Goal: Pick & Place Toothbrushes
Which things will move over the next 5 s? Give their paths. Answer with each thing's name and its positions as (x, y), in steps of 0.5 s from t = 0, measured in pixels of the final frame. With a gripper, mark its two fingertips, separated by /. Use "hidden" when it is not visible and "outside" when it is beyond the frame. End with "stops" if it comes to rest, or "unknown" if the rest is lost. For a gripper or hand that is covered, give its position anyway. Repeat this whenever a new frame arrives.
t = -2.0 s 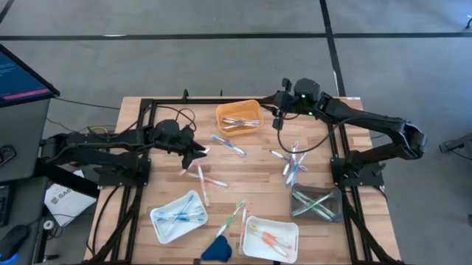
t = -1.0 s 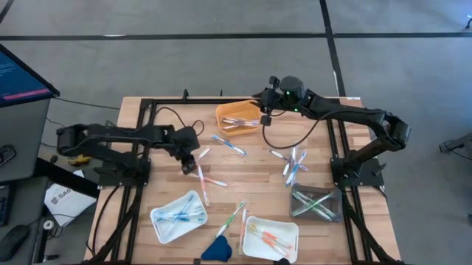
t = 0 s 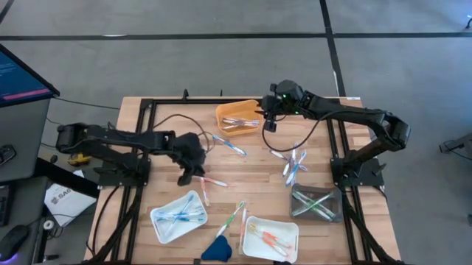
orange and white toothbrush: (203, 185) (203, 185) (203, 185) (203, 185) (203, 185) (203, 185) (203, 185) (205, 185) (207, 184) (210, 184) (213, 181)
robot's left gripper: (204, 173)/(203, 176) (209, 173)/(208, 178) (211, 174)/(207, 180) (209, 174)/(202, 181) (205, 179)/(198, 185) (203, 180)/(197, 185) (206, 180)/(200, 185) (207, 180)/(202, 185) (206, 181)/(204, 183) (206, 180)/(205, 181) (214, 179)/(213, 180)

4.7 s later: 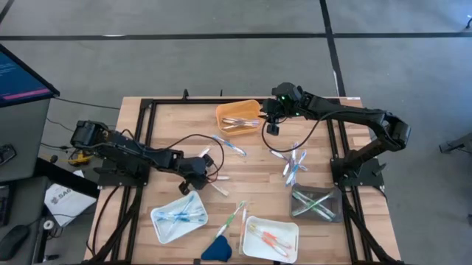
orange and white toothbrush: (211, 184) (215, 179) (217, 169) (219, 152) (227, 138) (230, 126) (228, 114) (229, 111) (233, 115) (235, 118) (240, 122)
robot's left gripper: (209, 180)/(208, 180) (214, 177)/(214, 177) (214, 171)/(214, 171) (220, 150)/(220, 150) (231, 137)/(231, 137) (234, 122)/(234, 122) (227, 113)/(227, 114) (232, 114)/(232, 115) (234, 121)/(234, 122) (235, 123)/(235, 124) (239, 125)/(239, 126)
robot's right gripper: (258, 117)/(259, 112) (259, 117)/(260, 113) (259, 117)/(260, 113) (259, 117)/(259, 112) (253, 116)/(254, 111) (251, 122)/(250, 117) (262, 100)/(261, 96) (256, 110)/(255, 105) (254, 118)/(252, 113) (247, 128)/(245, 121) (243, 128)/(241, 115)

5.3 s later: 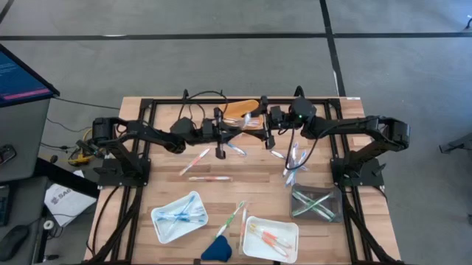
orange and white toothbrush: (244, 125) (246, 125) (246, 124) (250, 128) (253, 133) (254, 147) (252, 175) (250, 203) (252, 223) (259, 231) (265, 235)
robot's left gripper: (243, 130)/(243, 130) (244, 129)/(244, 129) (244, 128)/(244, 129) (243, 126)/(244, 131) (227, 114)/(229, 122) (225, 113)/(227, 120) (225, 112)/(227, 120) (229, 137)/(229, 146) (214, 200)/(209, 209) (207, 208)/(203, 218) (207, 208)/(203, 217)
robot's right gripper: (242, 130)/(241, 117) (242, 134)/(240, 121) (241, 127)/(241, 125) (242, 123)/(242, 122) (251, 124)/(251, 123) (252, 152)/(252, 151) (259, 182)/(259, 181) (261, 208)/(261, 208) (254, 227)/(254, 226) (262, 231)/(262, 230) (269, 235)/(269, 234)

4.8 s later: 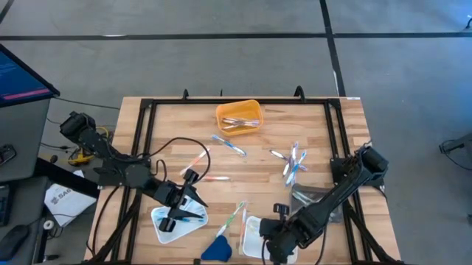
orange and white toothbrush: (265, 235) hidden hidden hidden hidden hidden hidden hidden (274, 229) stops
robot's right gripper: (269, 235)/(269, 234) (267, 235)/(267, 234) (270, 235)/(270, 235) (272, 230)/(272, 229) (272, 230)/(272, 226) (269, 235)/(271, 226) (270, 235)/(273, 223) (270, 225)/(270, 223) (257, 223)/(257, 223) (255, 221)/(255, 221) (260, 221)/(260, 221)

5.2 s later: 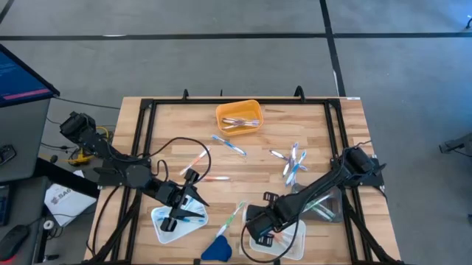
robot's left gripper: (209, 207)/(204, 217) (209, 209)/(205, 218) (217, 191)/(216, 200) (221, 172)/(222, 180) (222, 152)/(224, 160) (216, 118)/(220, 124) (221, 133)/(223, 139) (212, 163)/(212, 169) (208, 177)/(207, 183) (208, 178)/(208, 180) (208, 176)/(208, 176)
robot's right gripper: (261, 221)/(261, 221) (252, 220)/(252, 220) (249, 217)/(249, 217) (233, 208)/(233, 208) (248, 178)/(248, 178) (255, 156)/(255, 156) (254, 148)/(254, 144) (254, 145)/(254, 132) stops

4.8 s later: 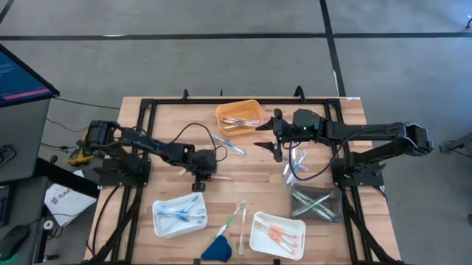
orange and white toothbrush: (210, 177) (210, 177) (215, 176) (227, 173) (236, 172) (243, 170) (243, 170) (244, 169) (248, 174) (263, 206) (263, 229)
robot's left gripper: (208, 177)/(208, 178) (209, 176)/(209, 176) (215, 176)/(215, 177) (228, 174)/(228, 174) (239, 174)/(239, 174) (241, 172)/(241, 172) (241, 170)/(241, 171) (242, 169)/(242, 170) (242, 163)/(241, 168) (226, 156)/(225, 161) (223, 159)/(223, 165)
robot's right gripper: (254, 143)/(255, 130) (254, 143)/(255, 130) (254, 145)/(255, 131) (258, 159)/(257, 146) (253, 174)/(251, 161) (253, 176)/(252, 164) (253, 171)/(253, 168) (256, 169)/(256, 169) (262, 171)/(262, 170) (279, 197)/(279, 197) (280, 222)/(279, 221)

